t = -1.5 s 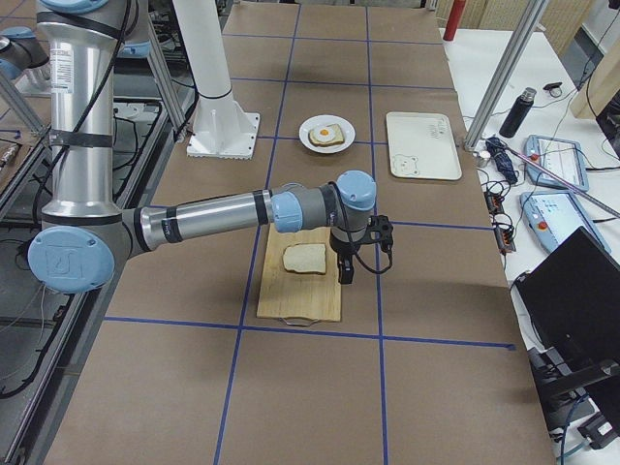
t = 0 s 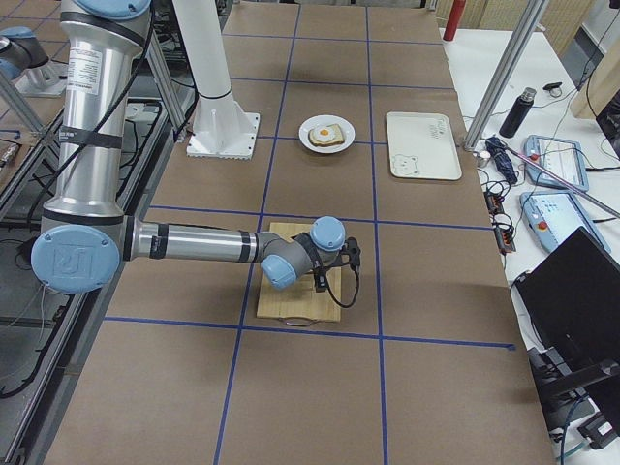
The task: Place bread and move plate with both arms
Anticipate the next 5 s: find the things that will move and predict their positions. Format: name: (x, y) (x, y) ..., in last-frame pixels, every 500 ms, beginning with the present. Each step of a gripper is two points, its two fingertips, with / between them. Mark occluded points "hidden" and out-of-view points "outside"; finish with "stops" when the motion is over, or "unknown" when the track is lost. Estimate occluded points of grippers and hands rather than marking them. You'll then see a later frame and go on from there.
robot's right gripper: (316, 261)/(319, 286) (312, 259)/(313, 282) (311, 264)/(312, 276) (311, 263)/(312, 273) (311, 268)/(311, 269) (314, 256)/(314, 256) (323, 224)/(324, 225) (344, 173)/(344, 173) (339, 135)/(339, 135) (327, 120)/(327, 120) (327, 125)/(327, 125)

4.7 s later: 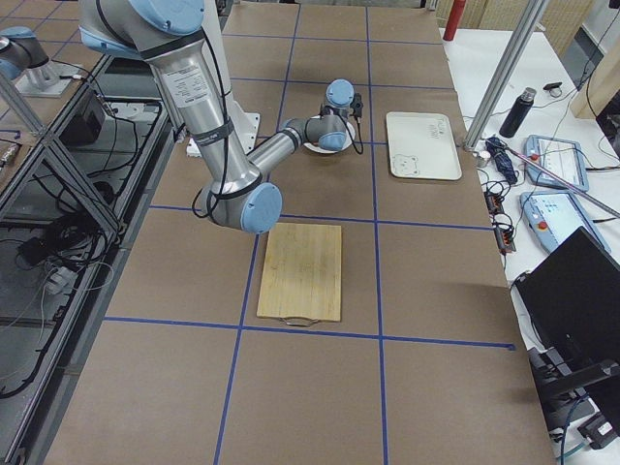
robot's left gripper: outside outside outside outside (355, 3)/(355, 7) (344, 42)/(348, 44) (330, 79)/(336, 80) (324, 91)/(331, 92) (323, 99)/(330, 99) (323, 108)/(329, 107) (320, 116)/(325, 115)
robot's right gripper: (326, 121)/(326, 121) (328, 125)/(328, 126) (328, 127)/(328, 128) (329, 129)/(329, 131) (338, 120)/(340, 139) (366, 136)/(366, 161) (370, 183)/(372, 209) (366, 231)/(372, 258) (366, 261)/(376, 289) (366, 261)/(377, 289) (365, 254)/(377, 282)

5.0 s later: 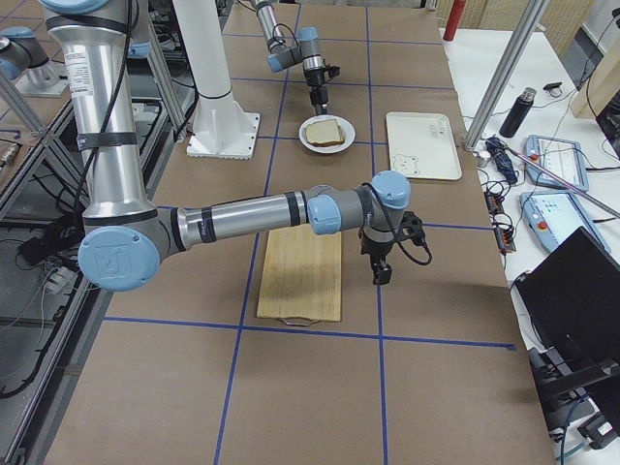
plain bread slice: (324, 131) (324, 131) (324, 131) (324, 131) (324, 131) (325, 131) (328, 128) (340, 124) (368, 120) (397, 115) (413, 117)
white round plate: (326, 134) (326, 134) (326, 134) (327, 134) (327, 134) (328, 134) (331, 131) (343, 127) (370, 122) (397, 116) (412, 118)
toast with fried egg: (326, 135) (326, 135) (326, 135) (327, 135) (327, 135) (328, 135) (331, 132) (343, 128) (370, 123) (398, 118) (413, 120)
robot's left gripper: (320, 115)/(325, 114) (318, 120)/(322, 119) (316, 121)/(320, 121) (316, 122)/(318, 122) (315, 123)/(317, 123) (315, 122)/(316, 122) (317, 119)/(318, 119) (327, 109)/(327, 108) (357, 98)/(358, 98) (381, 104)/(382, 103) (392, 113)/(393, 113)
robot's right gripper: (365, 255)/(377, 283) (365, 251)/(377, 278) (364, 246)/(375, 273) (363, 244)/(374, 271) stops

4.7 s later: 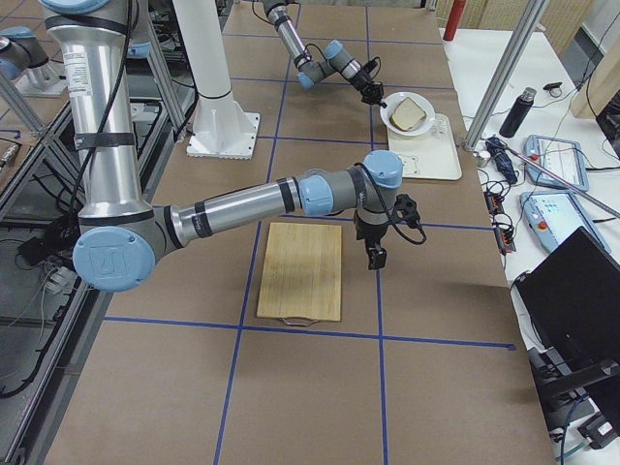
plain bread slice: (407, 113) (416, 119) stops
white round plate: (407, 114) (415, 120) (418, 123) stops
toast with fried egg: (408, 116) (416, 122) stops
robot's left gripper: (386, 108)/(386, 107) (395, 115)/(396, 115) (396, 118)/(398, 117) (385, 113)/(396, 103) (371, 89)/(384, 78) (362, 55)/(371, 46) (357, 30)/(360, 33) (363, 6)/(359, 18) outside/(357, 6) outside/(352, 7) outside/(352, 7)
robot's right gripper: (361, 241)/(372, 268) (360, 241)/(372, 268) (361, 241)/(372, 268) (361, 240)/(373, 266) (362, 237)/(373, 264) (367, 233)/(379, 259) (378, 228)/(391, 255) (386, 241)/(398, 269) (375, 267)/(383, 297) (375, 260)/(383, 290) (372, 253)/(382, 282)

